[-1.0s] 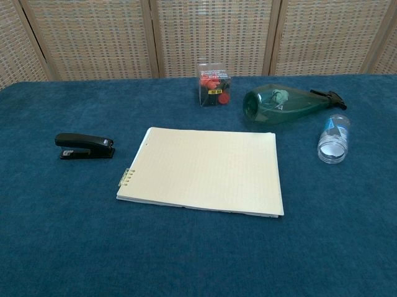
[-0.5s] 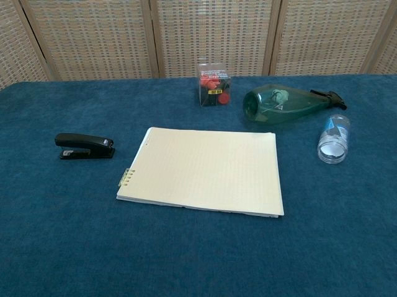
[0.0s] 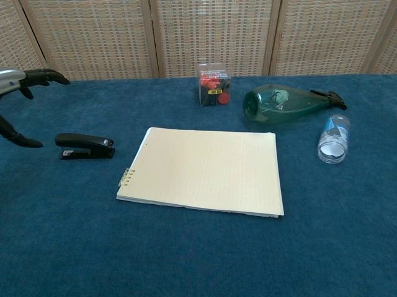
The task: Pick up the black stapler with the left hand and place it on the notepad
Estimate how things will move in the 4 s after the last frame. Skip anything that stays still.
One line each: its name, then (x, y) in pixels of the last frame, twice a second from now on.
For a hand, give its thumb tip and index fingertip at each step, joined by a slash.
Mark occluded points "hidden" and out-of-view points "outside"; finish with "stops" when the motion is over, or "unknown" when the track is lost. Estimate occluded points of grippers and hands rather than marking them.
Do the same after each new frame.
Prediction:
black stapler: (85, 146) (85, 146) (85, 146) (85, 146) (85, 146) (88, 132) (119, 115) (181, 140) (198, 164)
left hand: (42, 145)/(69, 82) (94, 152)/(104, 129) (95, 156)/(102, 136) (98, 160)/(103, 140) (100, 158)/(103, 140) (105, 142)/(108, 123) (134, 128)/(140, 108) (192, 155)/(202, 133) (207, 179)/(216, 159)

